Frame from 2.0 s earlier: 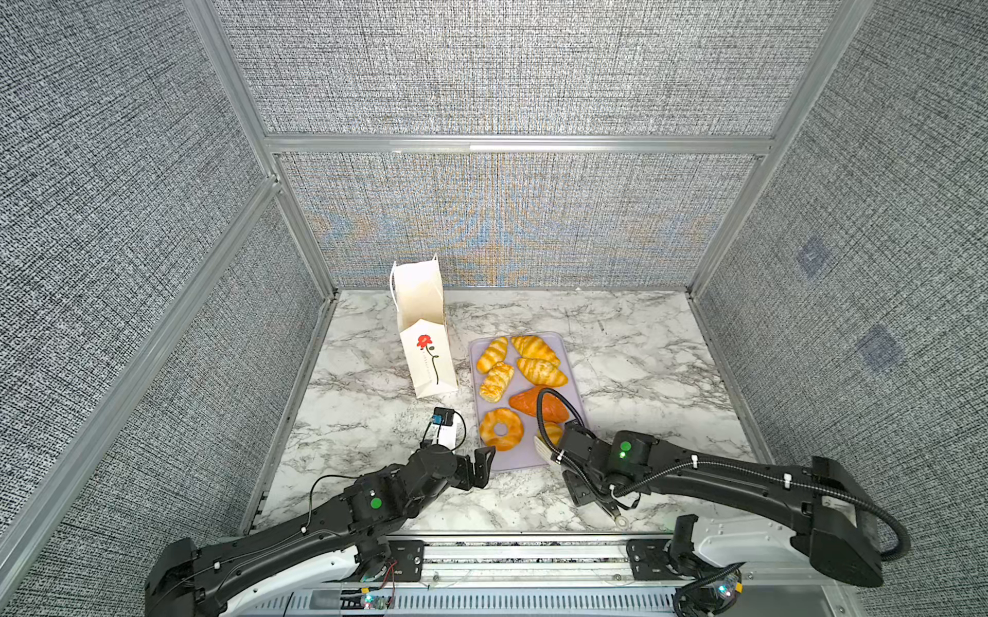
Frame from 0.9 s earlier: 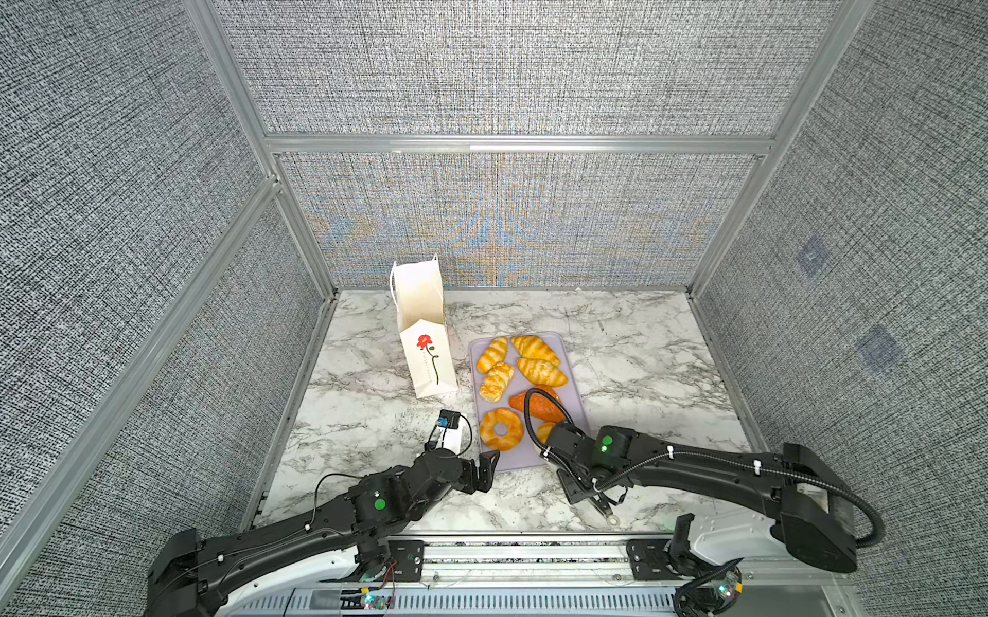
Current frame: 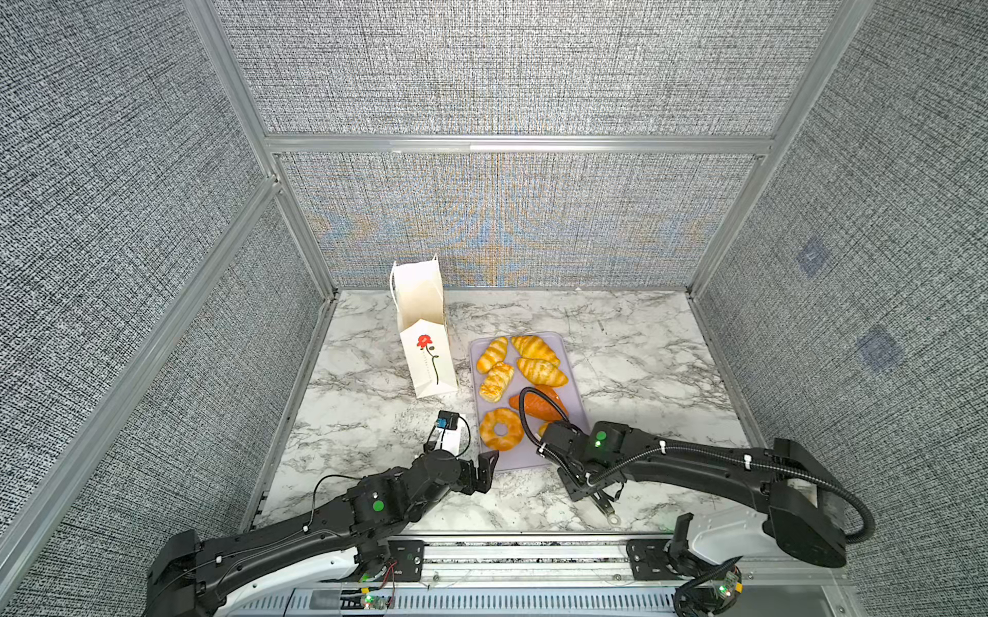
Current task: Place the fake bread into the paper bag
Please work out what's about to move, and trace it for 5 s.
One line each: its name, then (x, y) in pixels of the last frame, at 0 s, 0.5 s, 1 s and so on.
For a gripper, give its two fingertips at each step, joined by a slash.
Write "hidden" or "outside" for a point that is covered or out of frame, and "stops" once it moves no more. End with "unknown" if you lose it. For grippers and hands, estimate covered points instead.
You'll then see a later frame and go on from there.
round striped bun: (551, 432) (551, 430) (550, 426) (543, 416) (533, 406) (516, 392) (486, 367) (459, 340) (434, 315) (419, 298) (418, 292)
left gripper: (483, 453)/(499, 452) (483, 453)/(499, 452) (482, 450)/(497, 449) (476, 450)/(491, 447) (466, 447)/(482, 441) (457, 441)/(471, 433) (449, 424)/(463, 417) (435, 408)/(450, 400) (422, 393)/(437, 385) stops
right gripper: (537, 437)/(556, 424) (537, 433)/(556, 423) (536, 430)/(554, 420) (528, 420)/(548, 410) (516, 409)/(537, 398) (502, 393)/(523, 383) (473, 370)/(496, 357) (448, 343)/(471, 329) (424, 319)/(448, 305) (409, 302)/(431, 289) (407, 295)/(430, 283)

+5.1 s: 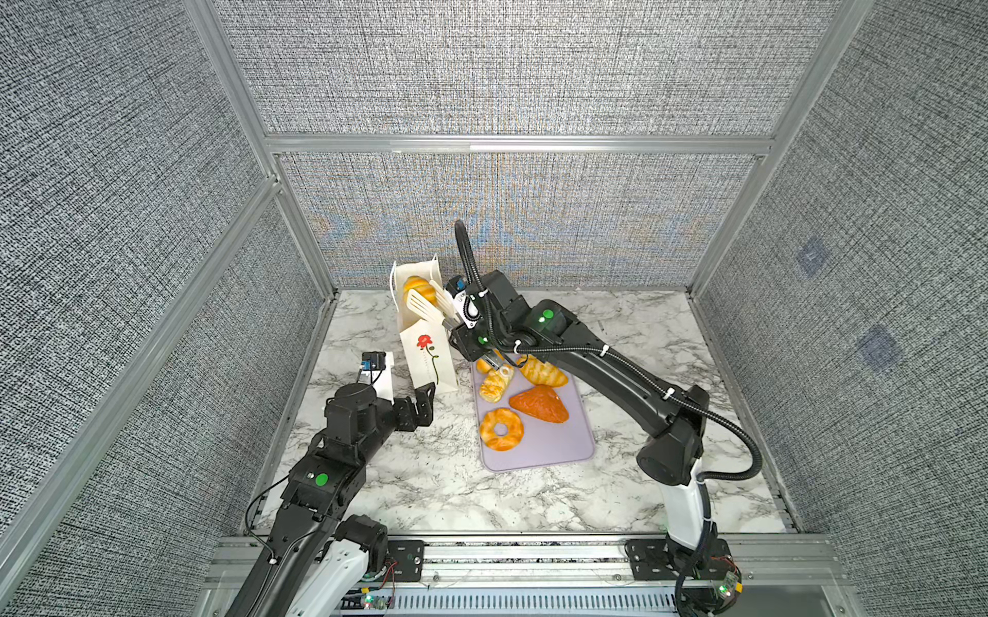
left gripper: (418, 389)/(434, 383) (422, 395)/(440, 389) (423, 398)/(442, 392) (423, 406)/(443, 400) (425, 409)/(448, 403) (435, 418)/(460, 412) (450, 424)/(474, 420) stops
right gripper: (408, 295)/(431, 282) (408, 295)/(436, 280) (408, 296)/(442, 278) (423, 313)/(459, 290) (465, 335)/(499, 313) (501, 358)/(535, 342) (525, 382)/(557, 370) (532, 399)/(559, 385) (530, 408)/(551, 389) (527, 413)/(547, 391) (525, 416)/(543, 392)

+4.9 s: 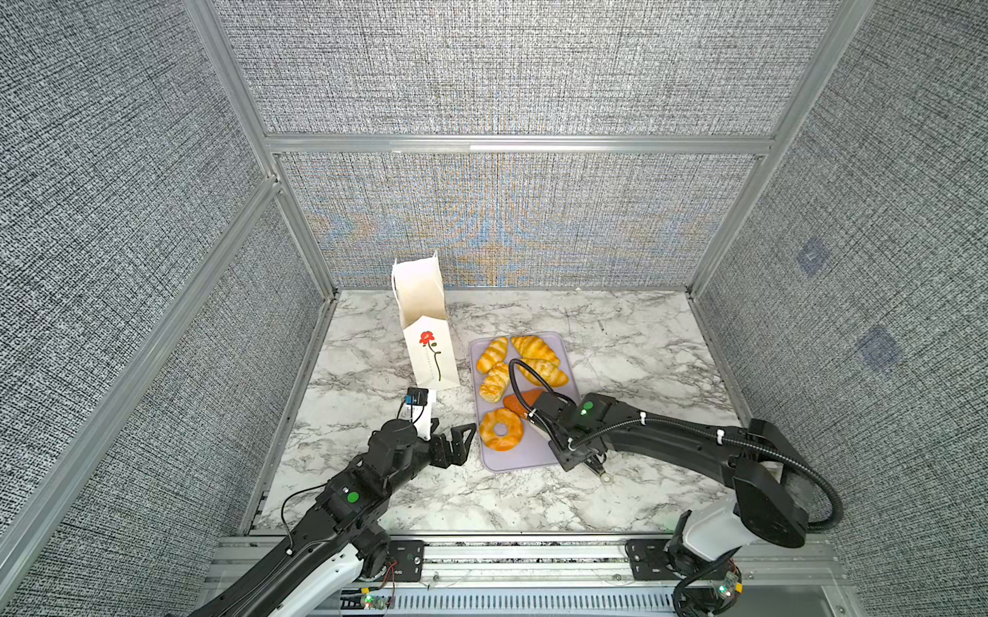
orange triangular bread: (531, 404) (532, 403) (533, 403) (533, 401) (531, 397) (526, 389) (518, 378) (502, 358) (475, 335) (437, 308) (412, 284)
left gripper: (454, 427)/(477, 424) (454, 427)/(477, 423) (454, 427)/(477, 423) (454, 424)/(476, 419) (454, 420)/(476, 415) (454, 417)/(476, 412) (455, 414)/(476, 410) (444, 405)/(464, 399) (431, 398)/(448, 392) (423, 396)/(438, 390) (421, 398)/(437, 392)
right gripper: (525, 416)/(543, 392) (526, 415)/(543, 393) (528, 413)/(542, 395) (530, 408)/(545, 395) (531, 401)/(547, 391) (529, 394)/(546, 386) (522, 386)/(539, 380) (508, 366)/(523, 360) (483, 344)/(499, 337) (449, 321)/(465, 312) (421, 296)/(437, 287)

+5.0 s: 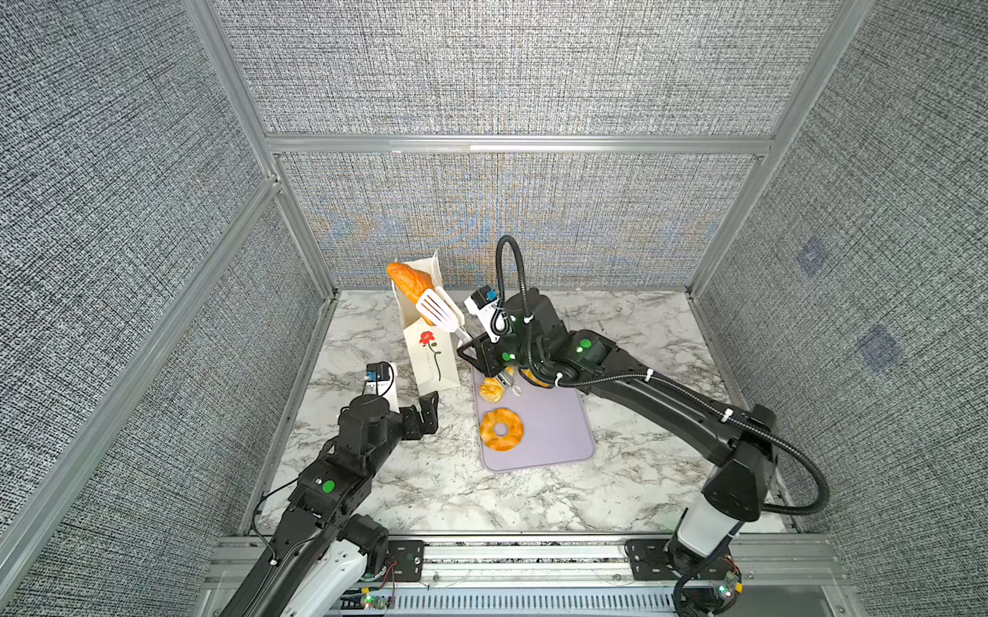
orange triangular bread: (412, 284) (411, 273) (414, 271) (408, 272) (413, 273) (418, 279) (423, 295) (427, 310) stops
left gripper: (421, 398)/(437, 392) (420, 398)/(437, 393) (420, 398)/(437, 393) (420, 398)/(437, 393) (420, 398)/(437, 393) (420, 399)/(437, 394) (419, 400)/(436, 395) (418, 402)/(435, 396) (425, 410)/(444, 406) (430, 418)/(451, 416) (435, 421)/(459, 420)
right gripper: (421, 296)/(437, 287) (417, 284)/(432, 278) (418, 284)/(440, 276) (417, 281)/(443, 273) (419, 283)/(445, 276) (425, 282)/(453, 274) (435, 286)/(463, 277) (444, 289)/(473, 280) (483, 349)/(510, 337) (499, 397)/(522, 384) (497, 415)/(519, 395)

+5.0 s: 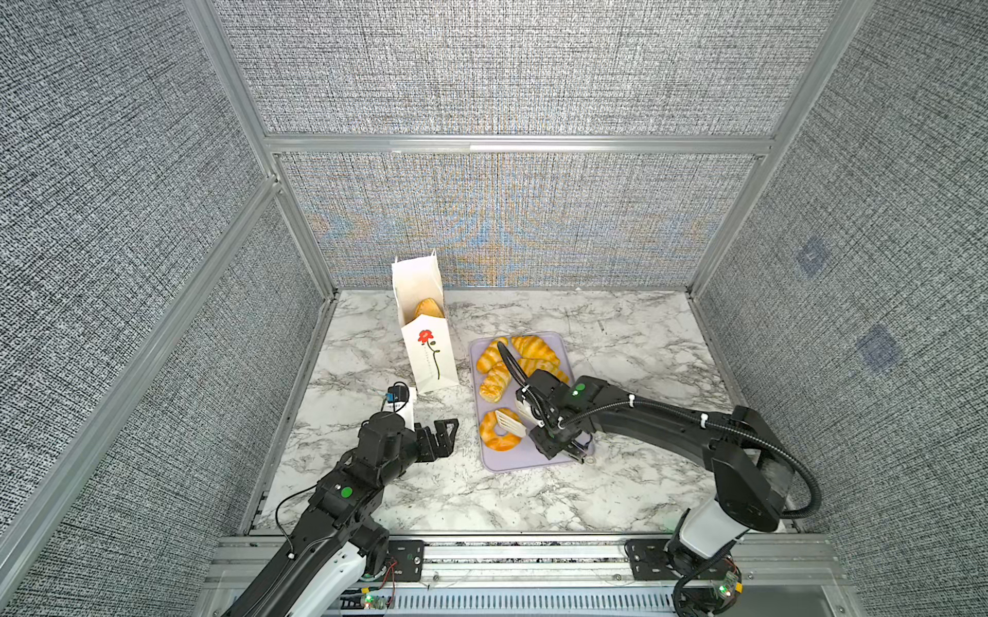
ring-shaped bread: (500, 429) (511, 426) (514, 426) (515, 426) (516, 425) (516, 418) (511, 408) (500, 394) (484, 378) (458, 354) (443, 334)
left gripper: (435, 421)/(459, 420) (440, 423)/(462, 421) (442, 424)/(463, 423) (442, 424)/(463, 423) (441, 424)/(463, 422) (440, 422)/(462, 419) (440, 418)/(462, 415) (438, 414)/(459, 409) (431, 408)/(451, 403) (422, 401)/(439, 394) (420, 400)/(437, 394)
right gripper: (497, 415)/(519, 395) (509, 409)/(523, 396) (506, 416)/(525, 401) (508, 415)/(524, 402) (511, 411)/(523, 401) (511, 404)/(523, 395) (508, 392)/(520, 385) (500, 378)/(511, 371) (485, 362)/(495, 356) (460, 336)/(470, 330) (445, 317)/(455, 311)

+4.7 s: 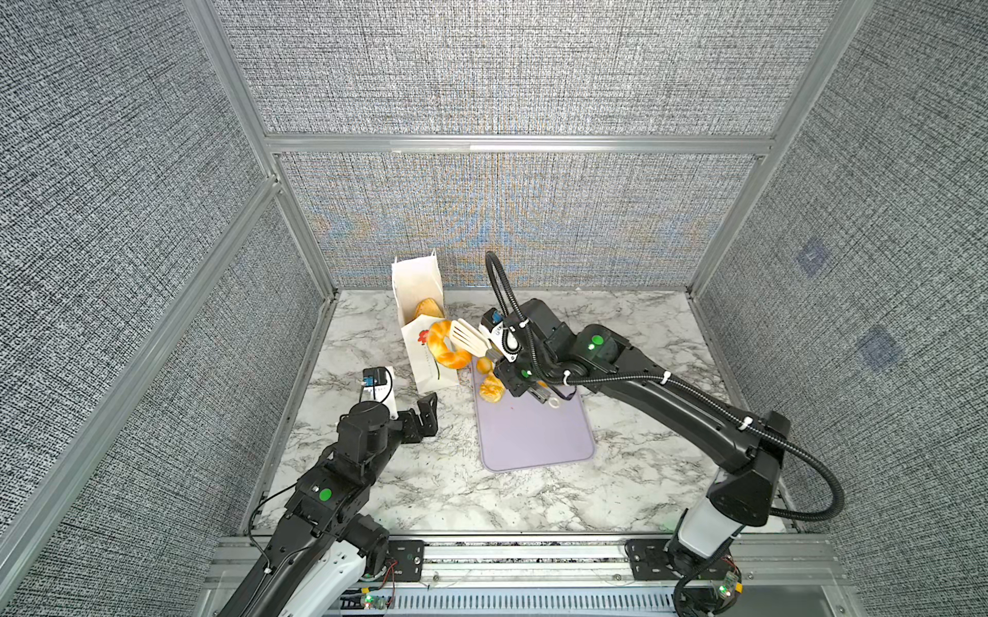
ring-shaped bread: (449, 344) (439, 327) (429, 310) (418, 293) (421, 289) (422, 288) (419, 302) (418, 315) hidden hidden hidden
left gripper: (420, 400)/(437, 393) (420, 401)/(437, 394) (420, 402)/(437, 395) (420, 403)/(437, 396) (420, 404)/(437, 396) (421, 404)/(438, 396) (422, 404)/(439, 396) (424, 404)/(441, 397) (425, 406)/(442, 400) (426, 411)/(444, 405) (433, 417)/(453, 412)
right gripper: (451, 327)/(462, 321) (440, 311)/(451, 304) (430, 294)/(441, 287) (420, 278)/(431, 270) (424, 275)/(434, 265) (423, 274)/(435, 261) (415, 280)/(438, 261) (410, 284)/(441, 265) (424, 295)/(452, 277) (464, 323)/(489, 304) (514, 356)/(537, 343)

